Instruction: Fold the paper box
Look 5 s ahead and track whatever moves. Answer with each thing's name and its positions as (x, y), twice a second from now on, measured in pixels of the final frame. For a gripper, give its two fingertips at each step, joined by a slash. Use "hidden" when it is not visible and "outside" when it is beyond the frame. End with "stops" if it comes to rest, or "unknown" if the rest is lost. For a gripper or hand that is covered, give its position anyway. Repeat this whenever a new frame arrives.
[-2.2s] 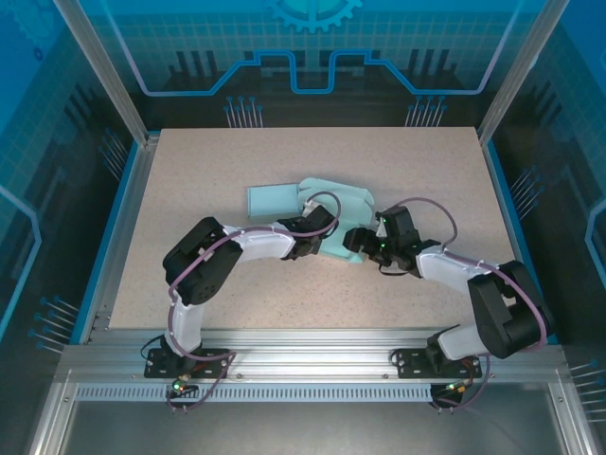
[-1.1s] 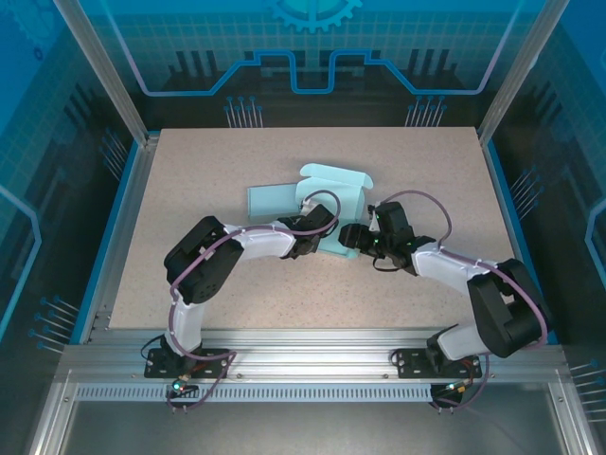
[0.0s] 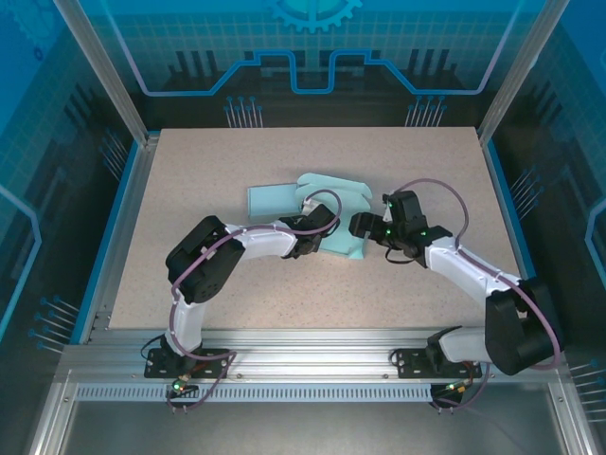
robot's right gripper: (354, 225)/(380, 232) (346, 240)/(367, 248) (343, 236)/(361, 242) (341, 233)/(361, 240) (362, 202)/(385, 206) (370, 198)/(387, 201) (380, 195)/(399, 200) (384, 222)/(404, 234) (367, 229)/(382, 244) (349, 226)/(364, 237) (348, 227)/(363, 236)

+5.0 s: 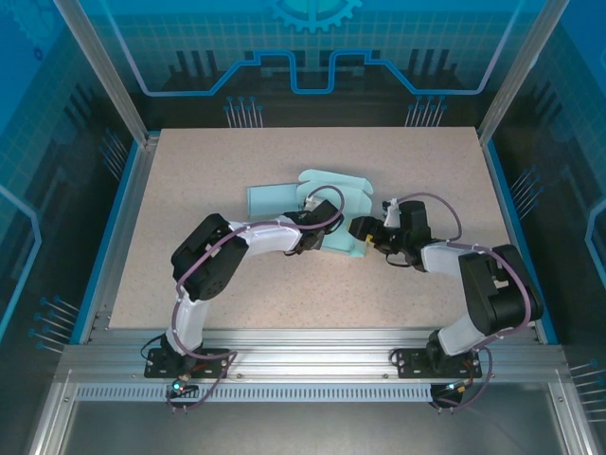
mint paper box with flaps: (332, 213) (332, 213) (333, 213) (332, 211) (332, 211) (331, 210) (329, 209) (327, 208) (321, 206) (325, 213) (324, 217)
robot's left gripper: (301, 230)/(303, 231) (300, 230)/(302, 230) (301, 229)/(303, 230) (301, 230)/(303, 230) (301, 229)/(303, 230) (299, 229)/(301, 229) (299, 229)/(301, 229) (299, 230)/(301, 230) (294, 231)/(296, 231) (297, 237)/(301, 237) (274, 235)/(294, 230)
robot's right gripper: (348, 227)/(364, 236) (356, 225)/(377, 233) (353, 234)/(373, 245) (345, 228)/(362, 237) (345, 226)/(359, 233) (344, 228)/(356, 232) (349, 229)/(355, 230) (351, 227)/(358, 227) (348, 223)/(354, 223) (350, 239)/(355, 239) (353, 239)/(355, 239)

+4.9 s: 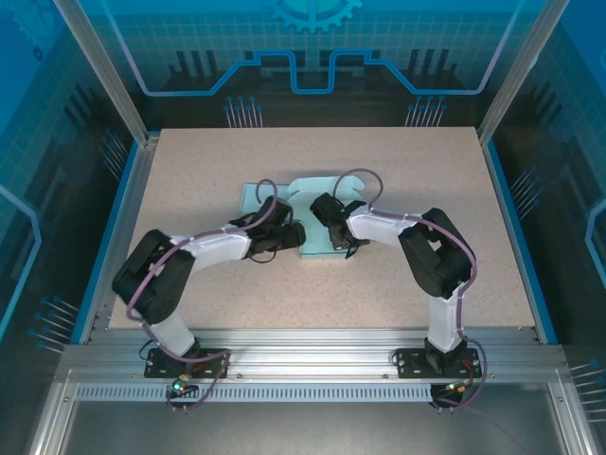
robot's left gripper: (283, 239)/(300, 236) (254, 230)/(283, 220) (243, 228)/(273, 218) (243, 228)/(274, 221) (268, 206)/(290, 214) (276, 205)/(292, 212) (286, 205)/(291, 207) (296, 205)/(296, 206) (307, 202)/(307, 202) (309, 206)/(310, 206) (307, 217)/(307, 217)
robot's right gripper: (353, 239)/(355, 239) (349, 238)/(351, 238) (349, 242)/(358, 238) (342, 233)/(358, 226) (355, 207)/(377, 204) (346, 210)/(363, 206) (347, 206)/(354, 205) (350, 207)/(350, 207) (358, 198)/(358, 197) (359, 204)/(359, 204) (357, 218)/(357, 218)

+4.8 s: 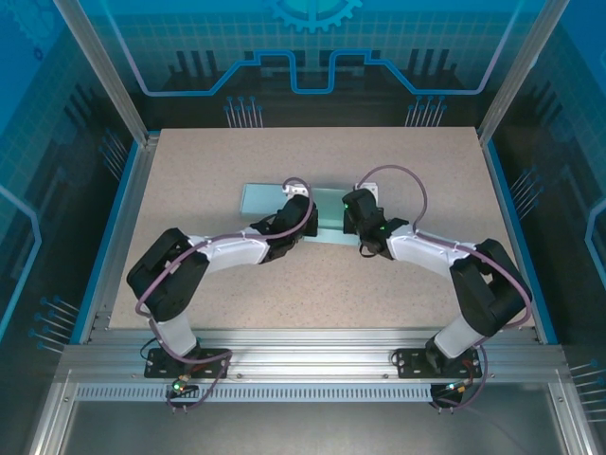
mint paper box with flaps: (332, 216) (329, 229) (324, 244) (321, 245) (322, 243) (323, 243) (325, 246) (337, 246) (339, 248) (335, 248) (331, 247)
robot's left gripper: (308, 213)/(308, 213) (304, 227)/(307, 227) (298, 246)/(309, 246) (284, 264)/(300, 264) (263, 254)/(286, 254) (292, 211)/(312, 214) (319, 232)/(330, 234) (325, 239)/(333, 239) (325, 240)/(334, 241) (322, 240)/(334, 241) (306, 228)/(324, 230)
robot's right gripper: (357, 213)/(357, 213) (356, 224)/(356, 224) (351, 233)/(352, 233) (349, 242)/(349, 242) (349, 246)/(350, 246) (349, 248)/(350, 248) (350, 252)/(353, 252) (342, 262)/(374, 255) (346, 253)/(382, 245) (355, 238)/(382, 237) (348, 243)/(362, 243)

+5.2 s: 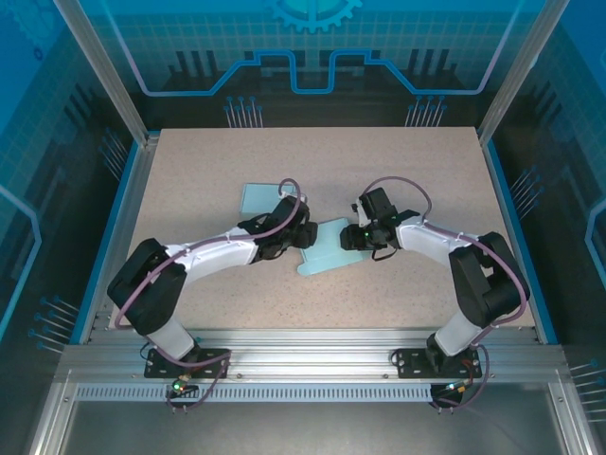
mint paper box with flaps: (329, 246) (328, 246) (316, 253) (320, 253) (320, 253) (321, 250) (323, 245) stops
robot's left gripper: (290, 226)/(310, 230) (285, 227)/(298, 230) (296, 223)/(305, 224) (264, 212)/(287, 212) (202, 220)/(235, 210) stops
robot's right gripper: (345, 242)/(359, 242) (344, 243)/(360, 242) (334, 260)/(350, 259) (337, 265)/(357, 253) (313, 282)/(321, 261) (314, 271)/(317, 260) (316, 261)/(316, 260) (304, 270)/(309, 255) (312, 269)/(317, 252) (316, 254)/(317, 252) (317, 252)/(317, 251)

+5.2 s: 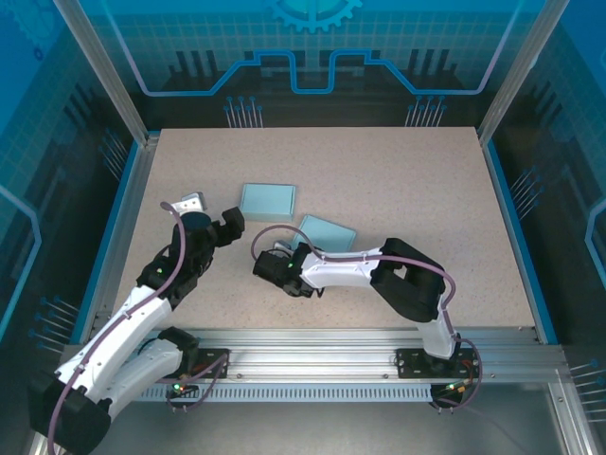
mint paper box with flaps: (323, 243) (318, 243) (313, 241) (312, 243) (314, 249) (311, 250) (310, 251) (312, 253) (316, 252) (320, 251) (323, 244)
robot's left gripper: (200, 222)/(233, 211) (204, 219)/(237, 209) (226, 215)/(259, 212) (249, 210)/(277, 212) (266, 223)/(283, 229) (276, 220)/(287, 226) (277, 223)/(285, 228) (281, 229)/(286, 233) (287, 230)/(290, 233) stops
robot's right gripper: (315, 252)/(316, 251) (310, 248)/(310, 247) (313, 232)/(314, 231) (314, 233)/(315, 232) (313, 240)/(315, 236) (309, 241)/(315, 232) (303, 230)/(314, 217) (341, 237)/(357, 230) (346, 250)/(361, 246) (352, 243)/(367, 239) (356, 235)/(369, 231)

